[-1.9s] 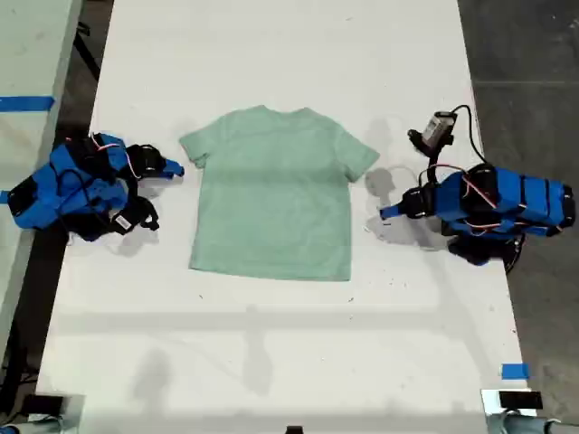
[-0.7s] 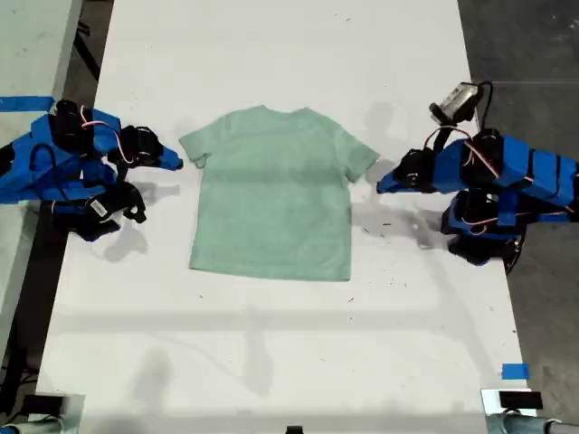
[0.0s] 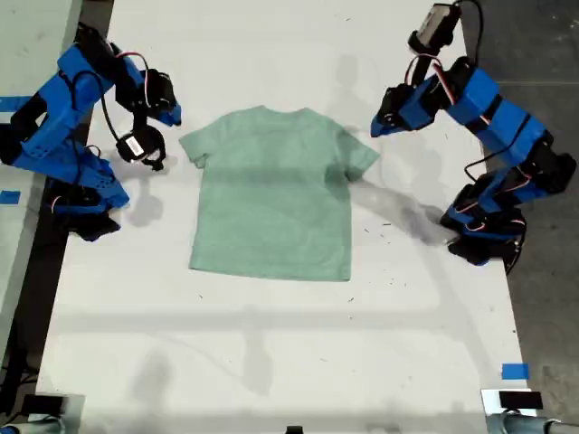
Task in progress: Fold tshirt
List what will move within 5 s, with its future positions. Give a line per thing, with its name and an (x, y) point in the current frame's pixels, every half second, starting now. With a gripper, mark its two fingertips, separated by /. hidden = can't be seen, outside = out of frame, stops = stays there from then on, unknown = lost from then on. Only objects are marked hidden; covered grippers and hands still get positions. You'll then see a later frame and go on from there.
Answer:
mint green t-shirt: (275, 191) (275, 191) (275, 191) (278, 189) (284, 188) (286, 188) (287, 190) (287, 191) (287, 191) (283, 188) (278, 184)
left gripper: (179, 123)/(174, 125) (177, 121)/(170, 125) (177, 123)/(169, 127) (179, 125)/(170, 129) (179, 125)/(170, 129) (178, 125)/(170, 130) (178, 126)/(170, 130) (182, 130)/(168, 129) (205, 120)/(176, 120) (210, 120)/(185, 121) (209, 124)/(193, 125)
right gripper: (372, 134)/(376, 136) (364, 131)/(380, 132) (355, 142)/(379, 142) (354, 152)/(371, 152) (352, 150)/(357, 151) (331, 149)/(335, 150) (295, 157)/(309, 158) (295, 150)/(320, 151) (328, 152)/(360, 155) (340, 156)/(372, 160) (344, 161)/(376, 165)

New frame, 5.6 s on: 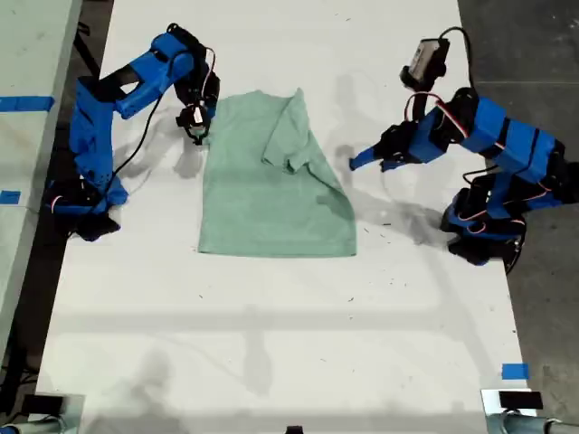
mint green t-shirt: (271, 179) (274, 182) (277, 185) (277, 185) (277, 185) (280, 186) (285, 187) (295, 192) (287, 193) (279, 193) (280, 193)
left gripper: (207, 128)/(203, 130) (250, 140)/(232, 140) (292, 152)/(262, 149) (261, 175)/(231, 171) (229, 198)/(199, 192) (228, 205)/(198, 198) (233, 208)/(204, 200) stops
right gripper: (350, 166)/(382, 171) (351, 170)/(384, 174) (353, 174)/(385, 178) (346, 190)/(379, 192) (340, 207)/(372, 205) (343, 217)/(363, 215) (349, 222)/(355, 221) (354, 217)/(359, 217) (318, 228)/(322, 228) (287, 240)/(305, 238) (289, 235)/(319, 232)

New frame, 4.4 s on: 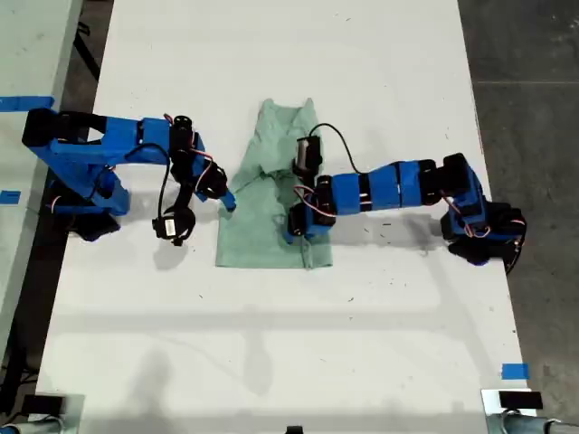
left gripper: (233, 210)/(204, 202) (232, 212)/(203, 203) (236, 210)/(206, 202) (233, 218)/(203, 213) (234, 226)/(210, 226) (229, 230)/(217, 232) (230, 227)/(225, 228) (258, 228)/(251, 229) (281, 239)/(259, 234) (259, 235)/(232, 226) (257, 246)/(232, 238)
right gripper: (288, 241)/(303, 239) (285, 237)/(314, 234) (319, 224)/(350, 221) (334, 221)/(365, 218) (340, 222)/(371, 219) (342, 224)/(373, 220) (343, 224)/(373, 222) (345, 225)/(375, 222) (345, 226)/(375, 224) (341, 230)/(372, 227) (320, 245)/(348, 241)

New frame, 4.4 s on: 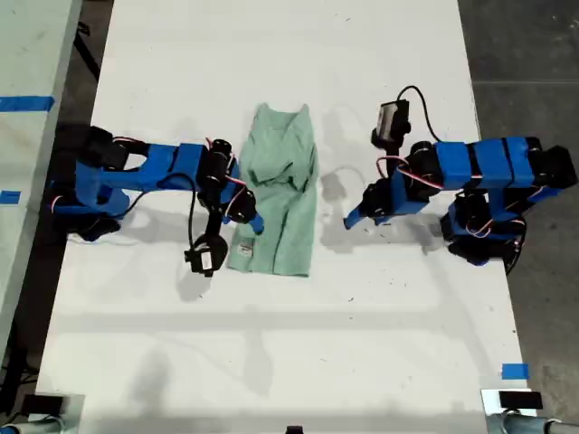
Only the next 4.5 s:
mint green t-shirt: (276, 193) (276, 193) (276, 193) (276, 193) (277, 191) (284, 201) (291, 188) (290, 165) stops
left gripper: (260, 232)/(233, 223) (257, 244)/(232, 236) (254, 255)/(231, 249) (252, 263)/(232, 259) (248, 260)/(239, 259) (255, 262)/(249, 264) (257, 205)/(253, 206) (253, 134)/(247, 135) (232, 79)/(198, 86) (194, 164)/(191, 168)
right gripper: (346, 227)/(376, 224) (324, 242)/(353, 238) (303, 257)/(329, 251) (289, 268)/(311, 263) (301, 266)/(312, 264) (310, 266)/(315, 266) (316, 205)/(320, 205) (323, 138)/(329, 140) (366, 86)/(393, 101) (394, 175)/(398, 178)

